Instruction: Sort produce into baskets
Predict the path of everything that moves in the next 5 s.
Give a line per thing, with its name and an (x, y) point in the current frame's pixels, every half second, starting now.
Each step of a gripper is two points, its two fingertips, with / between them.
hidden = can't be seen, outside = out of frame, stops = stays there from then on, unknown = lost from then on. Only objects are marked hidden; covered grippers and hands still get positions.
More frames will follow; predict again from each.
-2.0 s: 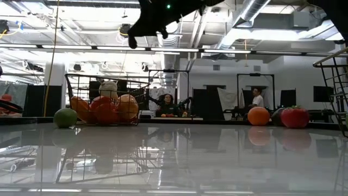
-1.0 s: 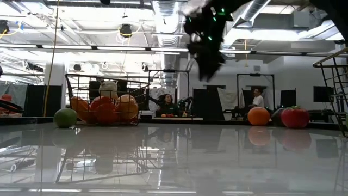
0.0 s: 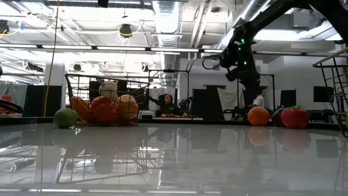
red tomato: (295, 118) (295, 118) (295, 118) (295, 118) (295, 118) (295, 118) (295, 118) (295, 118) (287, 114) (266, 107) (246, 99)
robot's right gripper: (253, 98)/(256, 98) (258, 108)/(259, 105) (261, 111)/(261, 109) (260, 110)/(260, 109) (258, 108)/(258, 108) (253, 96)/(255, 96) (260, 97)/(272, 98) (273, 95)/(288, 94) (284, 110)/(304, 107) (288, 123)/(308, 120) (250, 105)/(264, 111)

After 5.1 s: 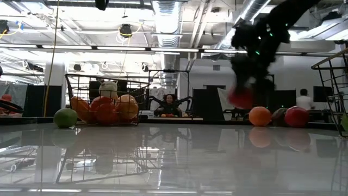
red tomato: (241, 97) (177, 73) (145, 53) (161, 41) (207, 26) (266, 14) (295, 12) hidden hidden hidden hidden
robot's left gripper: outside outside outside outside (125, 2)/outside (127, 6)/outside (124, 8)/outside (123, 8)/(131, 1) (125, 6)/outside (127, 2)/outside (129, 1)/outside
robot's right gripper: (233, 95)/(246, 105) (161, 65)/(174, 81) (122, 47)/(135, 60) (140, 33)/(148, 50) (239, 20)/(230, 50) (274, 5)/(254, 34) outside/(344, 36) outside (316, 12)/(306, 44) (260, 64)/(271, 67) (270, 92)/(285, 89)

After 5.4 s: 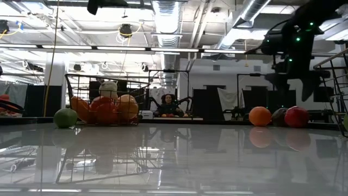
red pomegranate: (296, 117) (296, 117) (296, 117) (296, 117) (296, 117) (296, 117) (296, 117) (296, 117) (294, 117) (286, 111) (266, 94)
robot's right gripper: (281, 103)/(303, 101) (284, 109)/(310, 109) (286, 115)/(313, 117) (291, 120)/(310, 120) (290, 120)/(303, 121) (302, 117)/(320, 115) (289, 104)/(317, 103) (283, 117)/(308, 115) (286, 122)/(307, 119) (282, 119)/(301, 118) (260, 97)/(274, 107)

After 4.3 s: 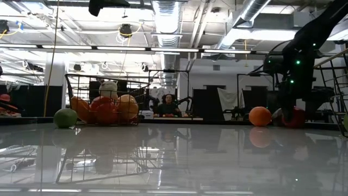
red pomegranate: (294, 117) (274, 101) (275, 52) hidden hidden hidden hidden hidden hidden hidden hidden
robot's right gripper: (287, 122)/(307, 120) (268, 109)/(285, 112) (259, 40)/(262, 68) outside outside outside (316, 44)/(331, 67) (256, 69)/(275, 72) (246, 102)/(265, 101) (245, 111)/(265, 109) (246, 117)/(263, 115)

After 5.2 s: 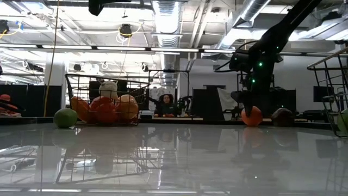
orange: (252, 116) (251, 116) (251, 116) (253, 116) (251, 116) (250, 116) (240, 116) (232, 116) (225, 115) stops
robot's right gripper: (247, 117)/(262, 115) (248, 114)/(258, 113) (238, 91)/(245, 93) (235, 93)/(245, 93) (244, 106)/(252, 104) (248, 108)/(254, 106) (243, 108)/(249, 109) (235, 104)/(237, 103) (229, 89)/(231, 88) (272, 36)/(266, 54) outside/(344, 68)

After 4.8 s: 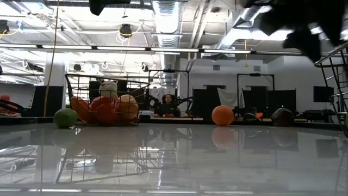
gold wire basket: (341, 89) (340, 90) (338, 91) (333, 91) (333, 91) (331, 91) (329, 91) stops
large green fruit: (347, 121) (347, 122) (346, 122) (344, 122) (344, 122) (343, 122) stops
robot's left gripper: (131, 1)/outside (130, 3)/outside (130, 3)/outside (130, 2)/outside (130, 1)/outside (130, 1)/outside (130, 1)/outside (130, 1)/outside (130, 1)/outside (130, 2)/outside (154, 45)/(162, 31)
robot's right gripper: (340, 46)/(321, 63) outside outside outside/(345, 85) outside/(327, 65) (217, 75)/(223, 81) (209, 95)/(222, 95) (211, 96)/(226, 98) (222, 99)/(237, 97) (213, 94)/(227, 95) (214, 60)/(227, 64)

